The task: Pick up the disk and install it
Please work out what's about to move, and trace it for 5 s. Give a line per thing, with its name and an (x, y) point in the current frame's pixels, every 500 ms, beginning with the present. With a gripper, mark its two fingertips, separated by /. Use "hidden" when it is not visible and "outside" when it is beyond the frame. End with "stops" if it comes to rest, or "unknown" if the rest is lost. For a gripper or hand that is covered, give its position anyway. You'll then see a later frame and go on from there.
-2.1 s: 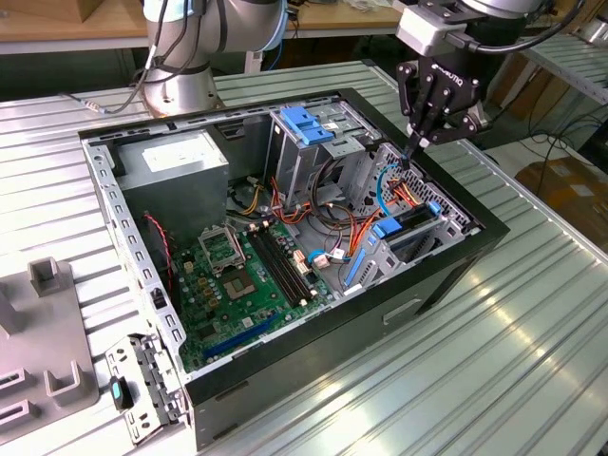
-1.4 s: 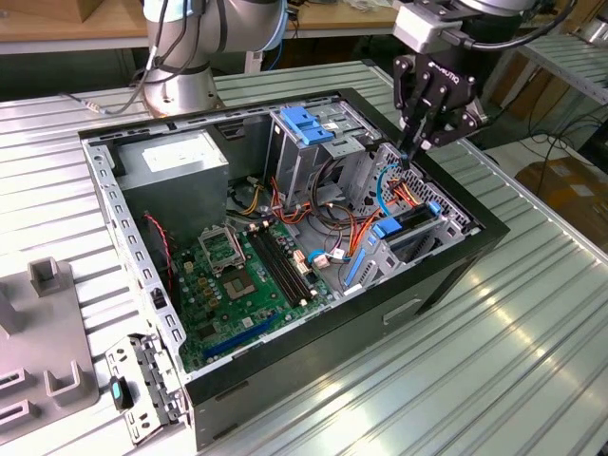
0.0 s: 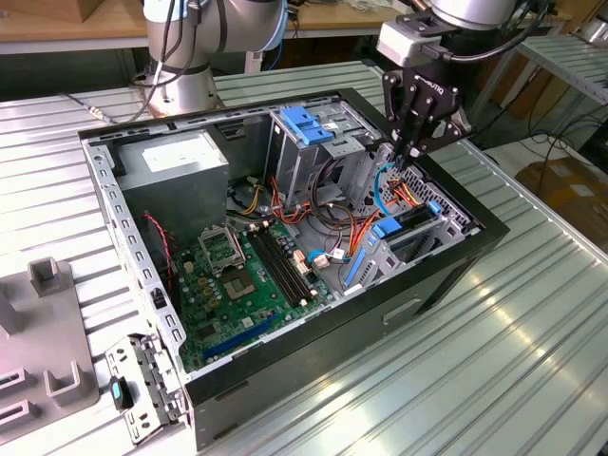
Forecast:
gripper: (398, 155)/(408, 164) (402, 161)/(402, 162) (402, 163)/(402, 164) (400, 164)/(404, 168) (400, 168)/(403, 172) (400, 172)/(403, 175) (402, 176)/(403, 176) (403, 178)/(406, 180) (404, 182)/(408, 185) stops

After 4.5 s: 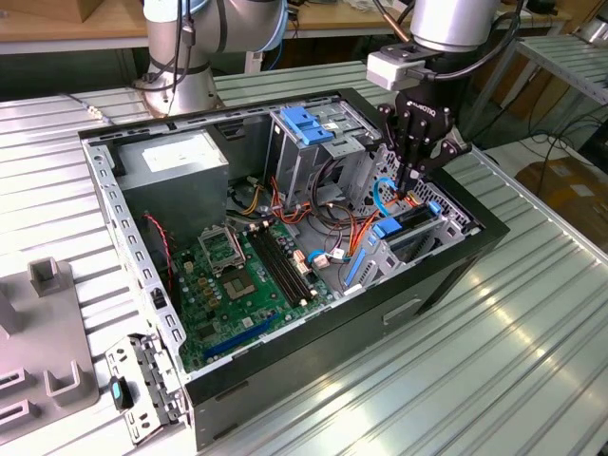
gripper: (404, 183)/(408, 187) (404, 184)/(408, 187) (404, 184)/(408, 187) (401, 182)/(411, 189) (399, 184)/(410, 192) (402, 188)/(406, 190) (403, 188)/(406, 191) (405, 192)/(408, 194) (406, 194)/(409, 197) stops

